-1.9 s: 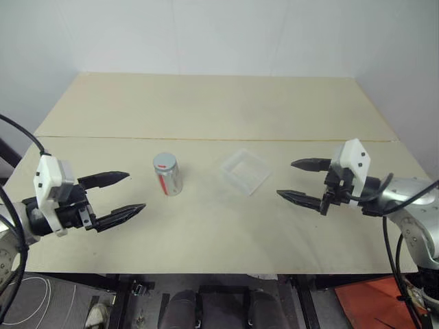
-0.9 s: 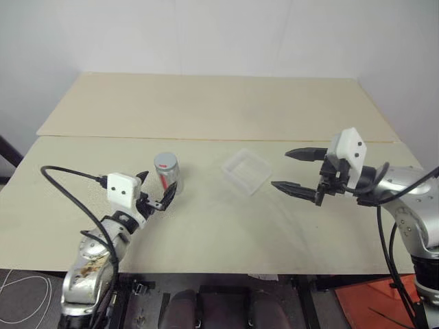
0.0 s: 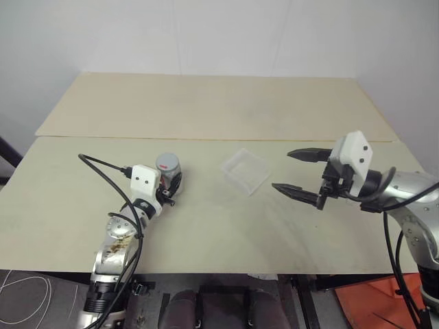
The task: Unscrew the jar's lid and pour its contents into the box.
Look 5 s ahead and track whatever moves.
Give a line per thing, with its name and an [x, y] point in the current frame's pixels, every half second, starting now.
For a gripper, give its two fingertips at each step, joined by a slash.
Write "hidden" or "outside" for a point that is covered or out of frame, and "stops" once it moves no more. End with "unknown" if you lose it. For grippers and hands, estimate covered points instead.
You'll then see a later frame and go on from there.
silver can-shaped jar: [170, 175] [184, 172] [197, 169] [205, 168] [202, 172] [198, 171] [198, 172] [197, 172] [192, 173] [194, 171] [198, 168]
grey lid with red mark: [167, 162] [181, 156] [194, 149] [201, 148] [199, 152] [195, 152] [195, 153] [194, 153] [189, 153] [191, 151] [195, 149]
left gripper: [162, 167]/[181, 173] [181, 162]/[195, 173] [200, 158]/[209, 174] [210, 156]/[216, 176] [208, 161]/[213, 183] [205, 160]/[209, 182] [205, 161]/[209, 182] [204, 162]/[209, 182] [200, 161]/[204, 182] [202, 159]/[207, 181] [205, 158]/[210, 179]
right gripper: [287, 154]/[272, 184] [251, 147]/[239, 174] [215, 140]/[206, 164] [195, 138]/[189, 163] [206, 142]/[207, 177] [209, 139]/[209, 176] [188, 132]/[175, 167] [195, 129]/[179, 159] [240, 117]/[223, 141] [225, 125]/[211, 155] [189, 128]/[174, 161]

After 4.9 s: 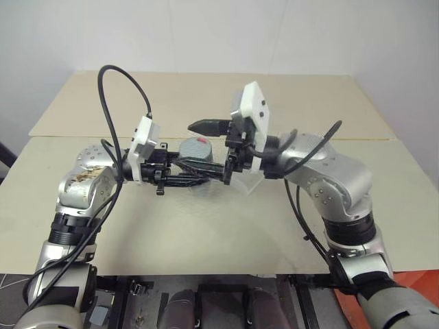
silver can-shaped jar: [198, 169] [198, 168] [195, 168] [193, 169] [193, 169] [193, 170] [194, 171] [193, 163] [200, 136] [232, 130] [248, 124]
grey lid with red mark: [195, 149] [195, 148] [192, 149] [190, 150] [191, 150] [191, 149] [214, 127] [267, 155] [287, 194] [292, 199] [295, 200]
left gripper: [205, 158]/[210, 179] [204, 158]/[209, 178] [202, 158]/[207, 178] [201, 158]/[205, 179] [202, 159]/[206, 180] [202, 159]/[206, 180] [202, 161]/[207, 181] [199, 155]/[206, 173] [203, 124]/[206, 145] [237, 126]/[240, 133] [255, 126]/[261, 121]
right gripper: [187, 127]/[172, 161] [196, 128]/[182, 161] [217, 127]/[202, 158] [224, 127]/[210, 157] [196, 128]/[184, 162] [190, 133]/[180, 160] [209, 117]/[199, 135] [263, 148]/[253, 159] [288, 166]/[275, 182] [285, 158]/[272, 179] [281, 161]/[268, 182]

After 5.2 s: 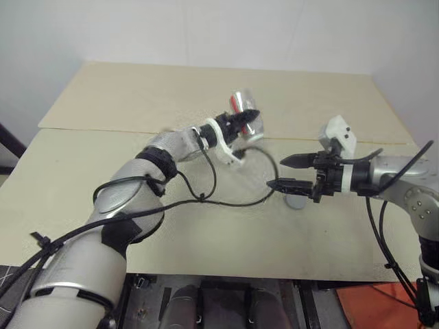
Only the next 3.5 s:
silver can-shaped jar: [247, 116] [199, 121] [215, 123] [214, 121] [214, 119] [201, 122] [193, 153] [188, 160]
left gripper: [254, 118]/[260, 112] [190, 114]/[208, 119] [209, 110]/[222, 128] [209, 107]/[222, 126] [208, 104]/[221, 123] [192, 113]/[209, 124] [184, 148]/[203, 155] [159, 163]/[179, 181]
right gripper: [280, 162]/[266, 183] [280, 159]/[265, 180] [279, 156]/[265, 178] [282, 154]/[267, 177] [284, 153]/[268, 175] [283, 152]/[267, 175] [279, 156]/[264, 179] [278, 163]/[264, 186]

